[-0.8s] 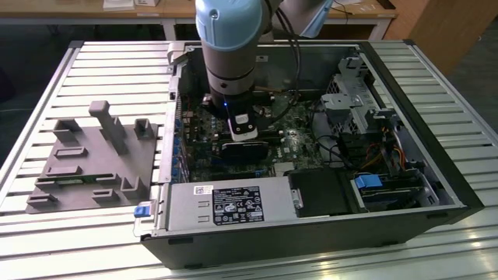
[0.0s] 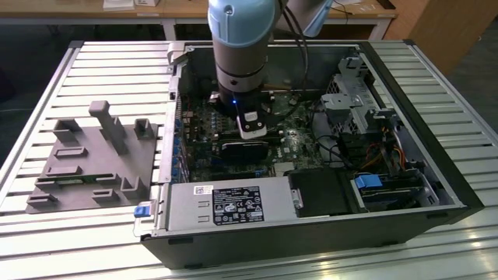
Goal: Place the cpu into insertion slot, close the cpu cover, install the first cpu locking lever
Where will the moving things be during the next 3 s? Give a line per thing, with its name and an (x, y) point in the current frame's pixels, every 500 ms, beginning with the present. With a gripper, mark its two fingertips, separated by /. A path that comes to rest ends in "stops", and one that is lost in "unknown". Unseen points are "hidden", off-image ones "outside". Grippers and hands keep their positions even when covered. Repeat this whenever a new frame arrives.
gripper: (240, 128)/(240, 128) (247, 127)/(247, 127) (250, 126)/(250, 126) (250, 124)/(250, 124) stops

